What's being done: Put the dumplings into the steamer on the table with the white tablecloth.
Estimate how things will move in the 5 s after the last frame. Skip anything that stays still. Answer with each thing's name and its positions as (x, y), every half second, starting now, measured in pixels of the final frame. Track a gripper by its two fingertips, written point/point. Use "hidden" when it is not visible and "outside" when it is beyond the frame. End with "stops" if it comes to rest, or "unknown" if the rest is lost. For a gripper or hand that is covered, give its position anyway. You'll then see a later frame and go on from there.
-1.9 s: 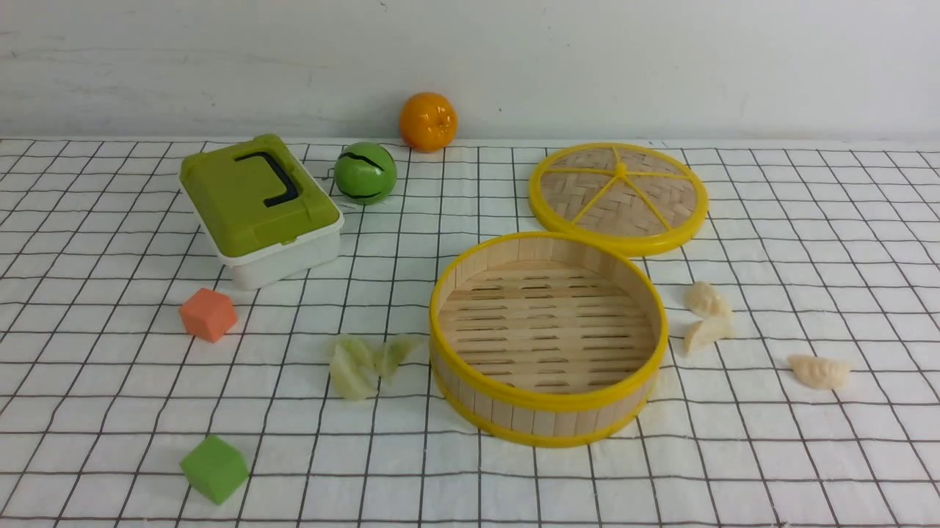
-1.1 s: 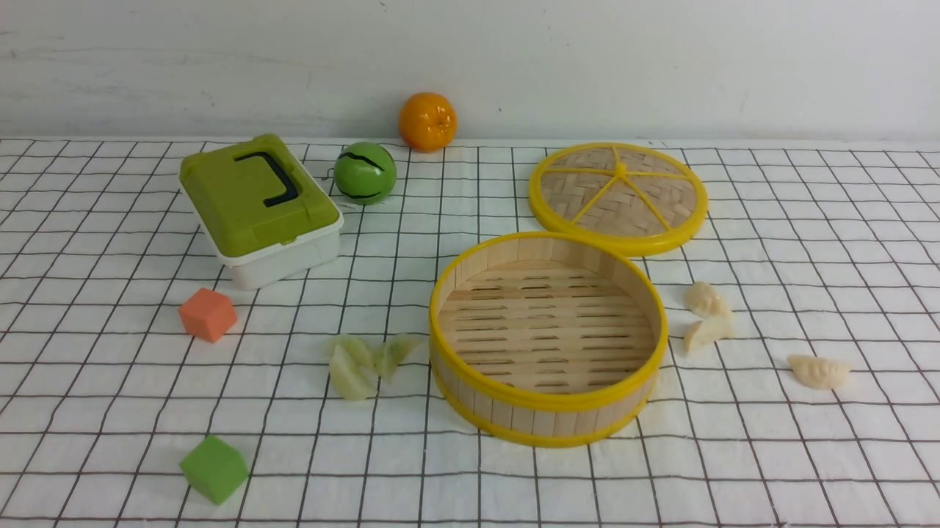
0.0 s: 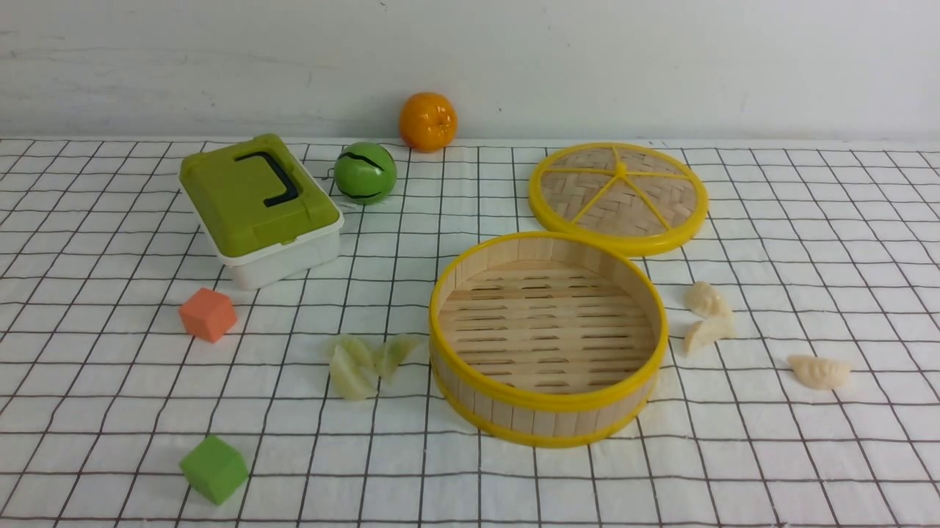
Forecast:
pale green dumpling: (348, 374) (348, 374) (348, 374) (348, 374) (348, 374) (348, 374) (348, 374) (347, 375) (343, 379) (386, 320) (457, 273)
robot's left gripper: outside outside outside (273, 416)/(273, 416) (379, 362)/(380, 362) (367, 375)/(369, 375) (361, 360)/(374, 358) (323, 348)/(364, 339) (340, 364)/(357, 360) (320, 314)/(339, 314) (491, 231)/(508, 228)
robot's right gripper: outside outside outside (939, 319)/outside (894, 373)/(896, 373) (879, 366)/(882, 366) outside (823, 501)/(828, 500) (795, 495)/(801, 494) (788, 495)/(795, 493) (782, 492)/(790, 491)

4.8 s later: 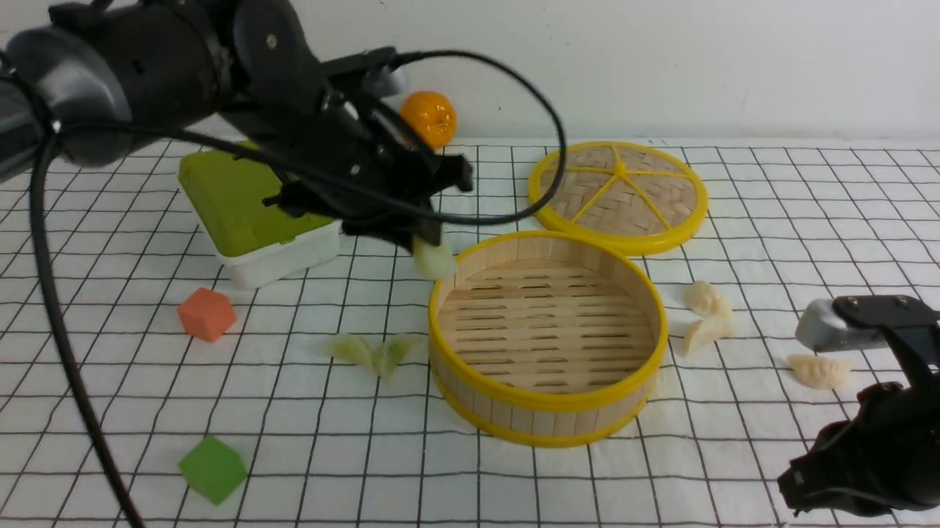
pale green dumpling: (432, 258) (494, 295) (519, 308) stops
pale green dumpling: (352, 351) (352, 351) (352, 351) (352, 351) (352, 351) (390, 317) (451, 262) (520, 236) (572, 298) (559, 306) (552, 304)
robot's left gripper: (426, 232)/(444, 229) (527, 284)/(542, 286) (509, 292)/(542, 296) (381, 126)/(421, 127) (322, 341)/(351, 333) (335, 356)/(376, 334) (308, 336)/(331, 332) (561, 218)/(586, 216) (559, 278)/(581, 282) (554, 302)/(586, 302) (546, 147)/(594, 146)
robot's right gripper: (784, 493)/(791, 492) (779, 491)/(788, 490) (773, 488)/(783, 486) (772, 488)/(782, 486) (768, 489)/(779, 487) (763, 488)/(774, 486) (758, 495)/(770, 493) (753, 493)/(765, 492) (752, 495)/(764, 493) (744, 490)/(756, 489) (741, 494)/(754, 492)

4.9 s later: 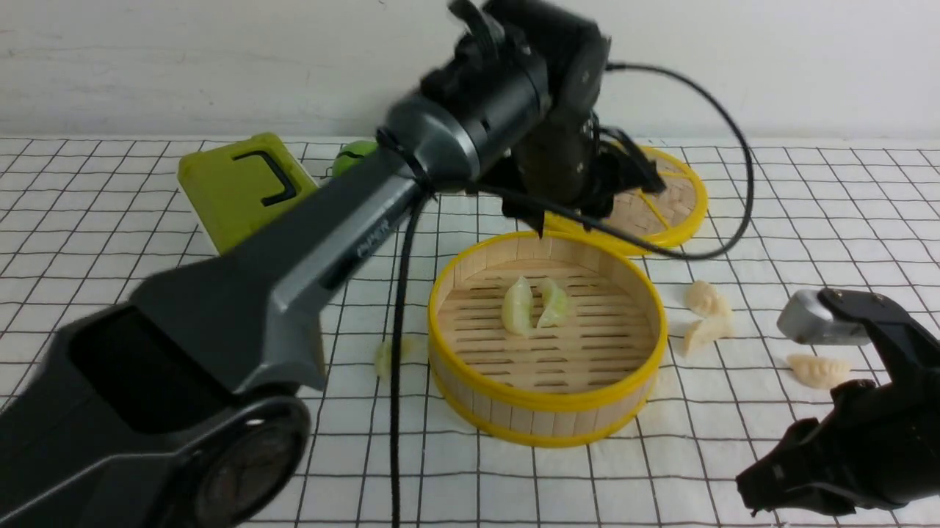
pale green dumpling: (397, 353) (397, 353) (397, 353) (382, 350) (412, 311) (604, 243) (601, 307) stops
robot's left gripper: (556, 217)/(601, 216) (314, 46)/(358, 43) (372, 326)/(404, 330) (386, 347)/(409, 351) (368, 278)/(390, 282) (617, 247)/(641, 250) (600, 290)/(622, 293) (583, 273)/(628, 280) outside (143, 238)/(143, 238) outside
robot's right gripper: (741, 492)/(755, 490) (741, 498)/(756, 495) (740, 490)/(755, 487) (736, 487)/(751, 485) (736, 487)/(751, 484) (729, 483)/(744, 481) (728, 487)/(744, 485) (728, 487)/(743, 485) (728, 507)/(743, 502) (791, 318)/(842, 308) (711, 289)/(756, 280)

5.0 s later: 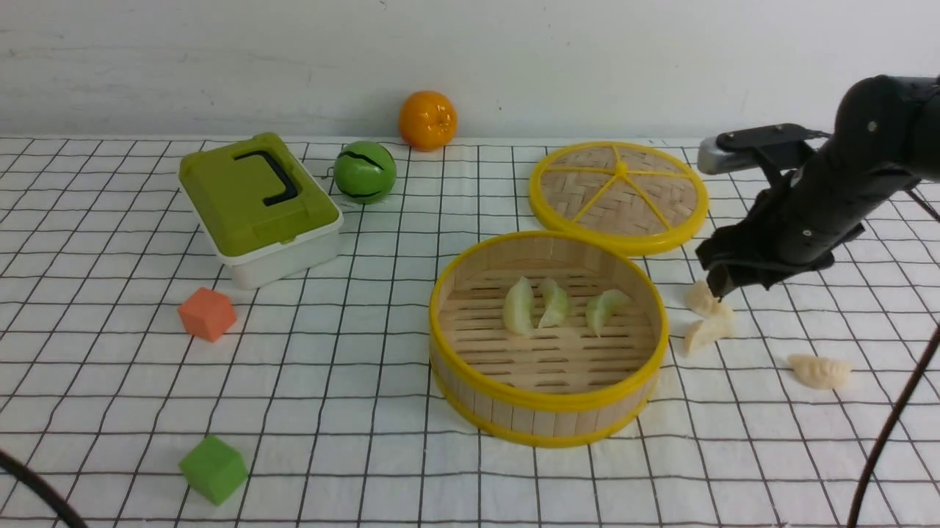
cream white dumpling: (708, 299) (713, 303) (695, 310) (588, 327) (525, 348) (524, 363) stops
cream white dumpling: (818, 371) (818, 371) (818, 371) (818, 371) (818, 371) (818, 371) (818, 371) (818, 371) (834, 381) (799, 342) (549, 324)
robot's left gripper: outside outside outside (30, 483)/(30, 483) (26, 480)/(26, 480) stops
robot's right gripper: (711, 289)/(756, 280) (693, 296)/(723, 291) (701, 313)/(724, 310) (643, 210)/(667, 211) (498, 343)/(524, 342) (487, 349)/(532, 354) (632, 224)/(698, 226) (805, 364)/(846, 349) (802, 385)/(827, 374) (770, 338)/(790, 337) (525, 310)/(543, 307)

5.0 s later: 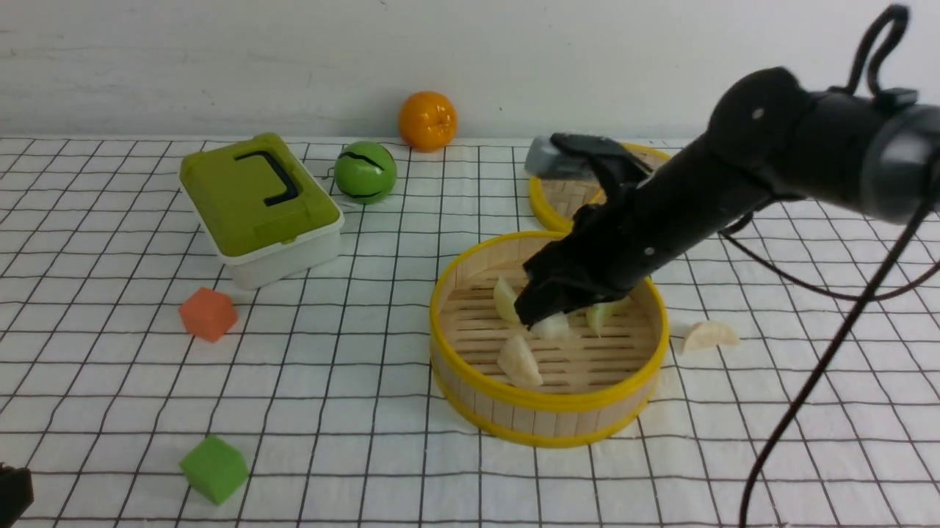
cream white dumpling: (549, 324) (545, 352) (546, 347) stops
robot's right gripper: (525, 310)/(543, 307) (517, 347)/(534, 343) (518, 339)/(535, 335) (532, 321)/(550, 319) (523, 341)/(557, 340) (652, 234)/(685, 233) (699, 324)/(742, 330) (673, 319)/(717, 331) (695, 330)/(709, 331) (677, 250)/(677, 250) (717, 278)/(730, 277)

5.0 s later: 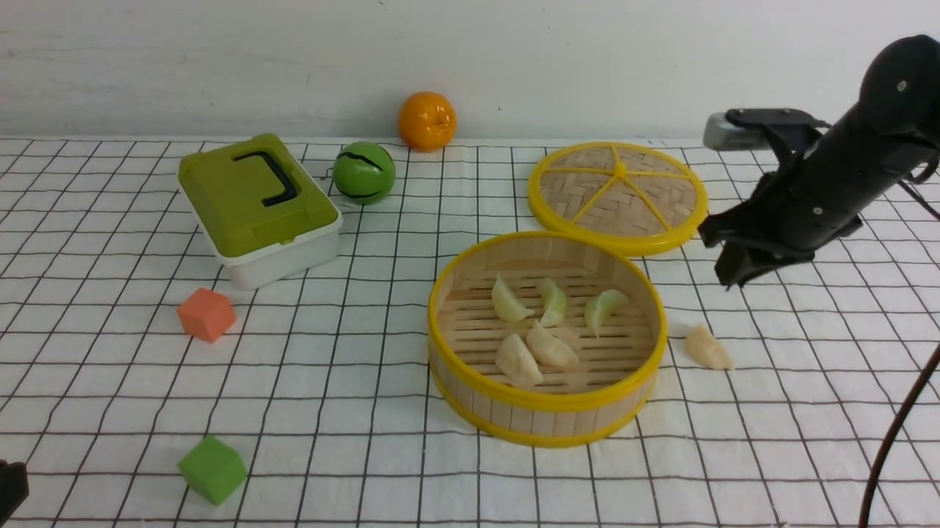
cream white dumpling: (708, 348) (720, 352) (698, 303) (601, 333) (585, 340) stops
robot's left gripper: (11, 476)/(19, 478) (11, 476)/(19, 478) (11, 476)/(19, 478) (11, 476)/(19, 478) (11, 476)/(19, 478) (1, 482)/(12, 484) outside/(13, 485) outside/(14, 485) stops
robot's right gripper: (717, 278)/(730, 277) (701, 359)/(719, 356) (657, 263)/(675, 261) (583, 338)/(599, 334) (569, 328)/(605, 322) (821, 84)/(822, 84) outside outside outside outside outside

